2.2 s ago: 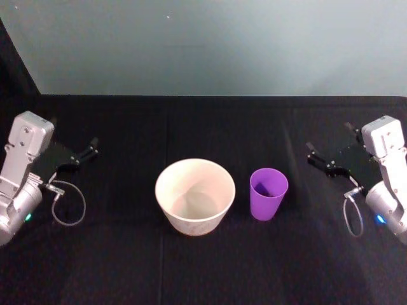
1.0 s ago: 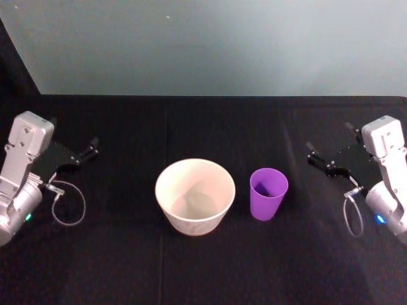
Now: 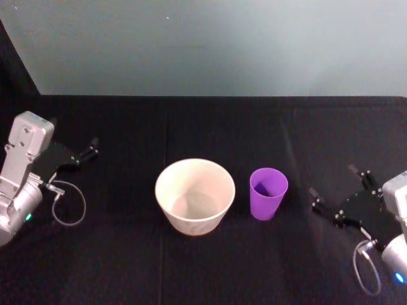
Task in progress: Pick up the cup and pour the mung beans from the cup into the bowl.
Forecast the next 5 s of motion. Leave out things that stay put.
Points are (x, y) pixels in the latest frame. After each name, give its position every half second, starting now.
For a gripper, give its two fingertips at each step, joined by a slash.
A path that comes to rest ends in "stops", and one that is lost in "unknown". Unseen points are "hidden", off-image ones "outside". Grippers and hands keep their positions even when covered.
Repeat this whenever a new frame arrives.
purple plastic cup: (268, 193) (268, 193) (268, 193) (268, 193) (268, 193) (268, 193) (268, 192) (273, 181) (279, 162) (280, 153) (280, 154)
robot's right gripper: (312, 194)/(349, 171) (291, 225)/(325, 199) (268, 219)/(299, 194) (256, 211)/(285, 186) (249, 207)/(277, 183) (246, 202)/(274, 179) (245, 200)/(271, 178) (251, 189)/(273, 172) (256, 161)/(280, 144) (257, 158)/(281, 140) (256, 158)/(281, 141)

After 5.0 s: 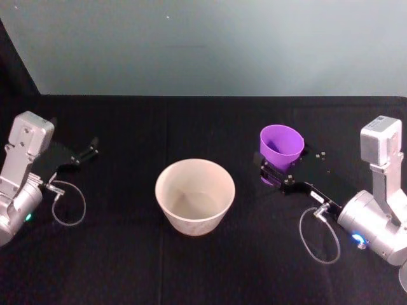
purple plastic cup: (280, 154) (280, 154) (280, 154) (280, 154) (280, 154) (280, 154) (280, 154) (280, 154) (277, 153) (272, 152) (263, 152)
robot's right gripper: (256, 158)/(281, 141) (256, 158)/(281, 141) (256, 158)/(281, 141) (256, 158)/(281, 141) (256, 158)/(281, 141) (256, 158)/(281, 141) (256, 158)/(281, 141) (256, 158)/(281, 141) (256, 158)/(281, 141) (256, 158)/(281, 141) (241, 162)/(265, 138)

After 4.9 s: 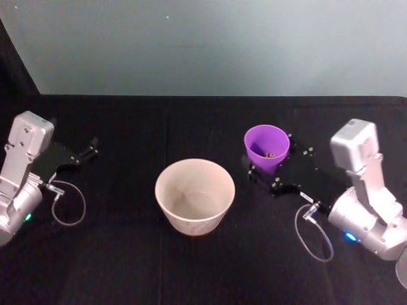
purple plastic cup: (268, 151) (242, 156) (231, 158) (225, 162) (225, 166) (222, 167) (220, 169) stops
mung beans: (269, 157) (245, 163) hidden hidden hidden hidden hidden (203, 182) (203, 183) (202, 184) (201, 186)
robot's right gripper: (245, 161)/(269, 139) (229, 171)/(245, 141) (224, 173)/(233, 141) (218, 175)/(223, 143) (216, 177)/(217, 146) (215, 178)/(213, 149) (214, 178)/(210, 149) (214, 179)/(207, 151) stops

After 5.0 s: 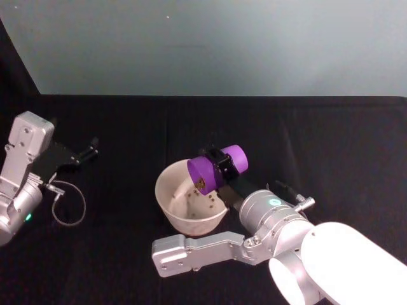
purple plastic cup: (217, 169) (216, 170) (216, 170) (216, 169) (216, 168) (214, 168) (213, 168) (212, 167) (211, 166) (210, 166) (215, 159)
mung beans: (201, 186) (200, 188) (199, 192) (197, 197) (196, 199) (195, 201) stops
robot's right gripper: (213, 178)/(205, 151) (213, 179)/(204, 152) (213, 179)/(203, 153) (213, 178)/(203, 151) (213, 176)/(204, 150) (211, 177)/(201, 151) (211, 177)/(200, 152) (211, 176)/(197, 152) (209, 174)/(194, 151) stops

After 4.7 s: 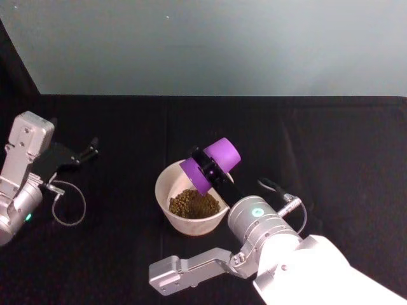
purple plastic cup: (209, 165) (218, 155) (227, 144) (246, 130) (266, 137) (270, 156) (268, 168) (266, 172) (264, 175) (265, 178) (267, 179)
robot's right gripper: (210, 173)/(194, 151) (208, 172)/(190, 152) (214, 158)/(211, 130) (235, 141)/(253, 112) (252, 145)/(278, 124) (251, 160)/(274, 144) (247, 176)/(268, 160) (246, 173)/(267, 157) (245, 180)/(266, 165) (242, 183)/(271, 161) (254, 160)/(288, 139)

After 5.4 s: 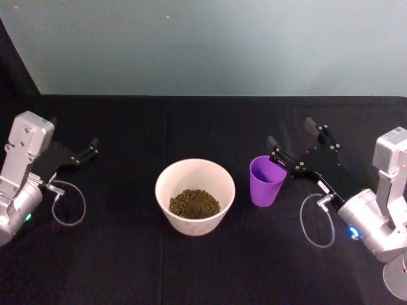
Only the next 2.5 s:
robot's right gripper: (269, 142)/(305, 123) (303, 151)/(341, 139) (308, 163)/(346, 152) stops

